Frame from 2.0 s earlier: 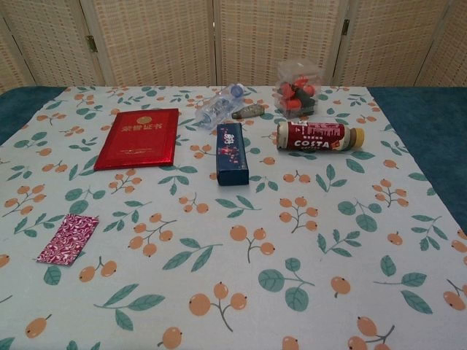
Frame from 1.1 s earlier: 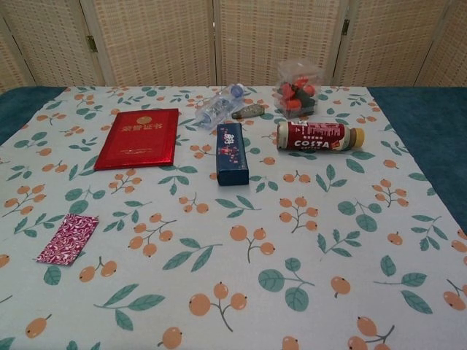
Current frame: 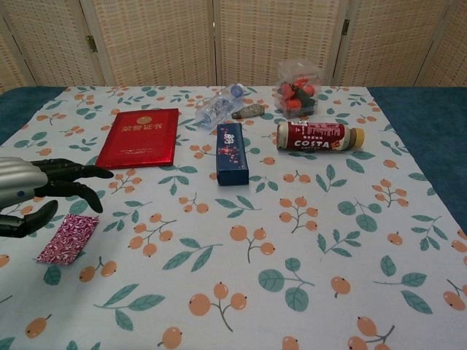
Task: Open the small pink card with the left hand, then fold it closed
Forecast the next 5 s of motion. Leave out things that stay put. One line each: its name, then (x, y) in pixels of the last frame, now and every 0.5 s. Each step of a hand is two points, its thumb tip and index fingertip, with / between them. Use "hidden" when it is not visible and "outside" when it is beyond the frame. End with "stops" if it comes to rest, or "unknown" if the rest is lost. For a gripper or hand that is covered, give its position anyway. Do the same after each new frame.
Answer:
pink patterned card: (68, 239) (68, 239) (68, 239) (61, 238) (31, 236) (18, 236) (18, 236) (29, 236) (15, 235) (8, 235) (2, 233)
pink patterned card: hidden hidden hidden (65, 239) (50, 238) (45, 238) (45, 238) (47, 237) (28, 236) stops
left robot hand: (55, 202)/(100, 211) (55, 217)/(88, 227) (50, 227)/(82, 236) (39, 232)/(72, 238) (9, 227)/(42, 235) (0, 226)/(2, 232) (12, 228)/(45, 237) (25, 233)/(56, 242) (1, 233)/(34, 241) (0, 231)/(23, 239) (0, 230)/(2, 237)

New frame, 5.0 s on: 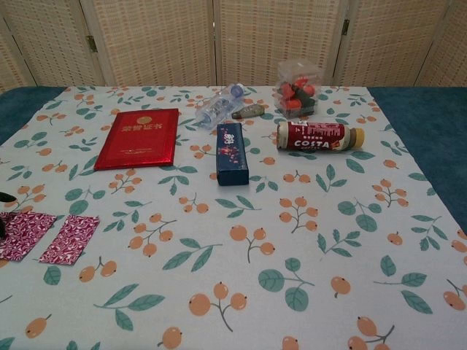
left robot hand: (0, 230)/(2, 237) (0, 227)/(3, 234) (0, 228)/(5, 236) (0, 230)/(0, 237) outside outside outside outside (47, 246)/(74, 207) (56, 262)/(86, 208) (51, 269)/(85, 212)

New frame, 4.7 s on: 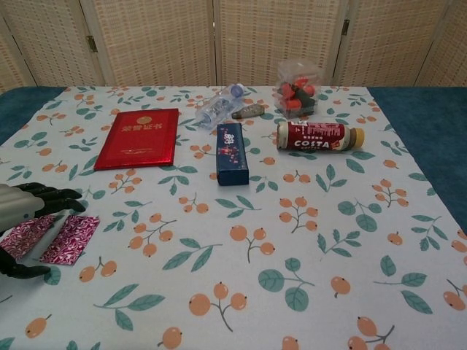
pink patterned card: (69, 240) (69, 240) (66, 235) (62, 230) (3, 217) (1, 221) stops
left robot hand: (50, 270)/(85, 210) (53, 269)/(85, 213) (46, 263)/(80, 209) (38, 255)/(74, 204) (0, 246)/(4, 198) outside outside outside (0, 260)/(33, 206) (0, 263)/(43, 210) (0, 263)/(46, 212)

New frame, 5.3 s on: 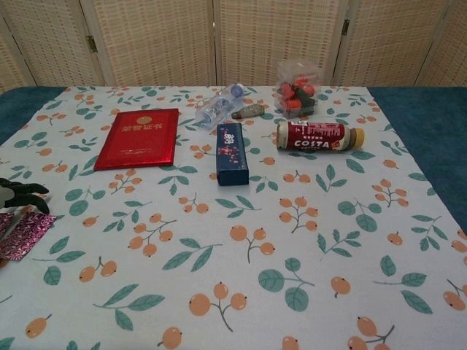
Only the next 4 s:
pink patterned card: (25, 236) (35, 237) (13, 218) (5, 220) (1, 222) stops
left robot hand: (0, 262)/(48, 213) (8, 257)/(50, 213) (0, 241)/(26, 195) outside outside outside outside (0, 237)/(6, 186) outside

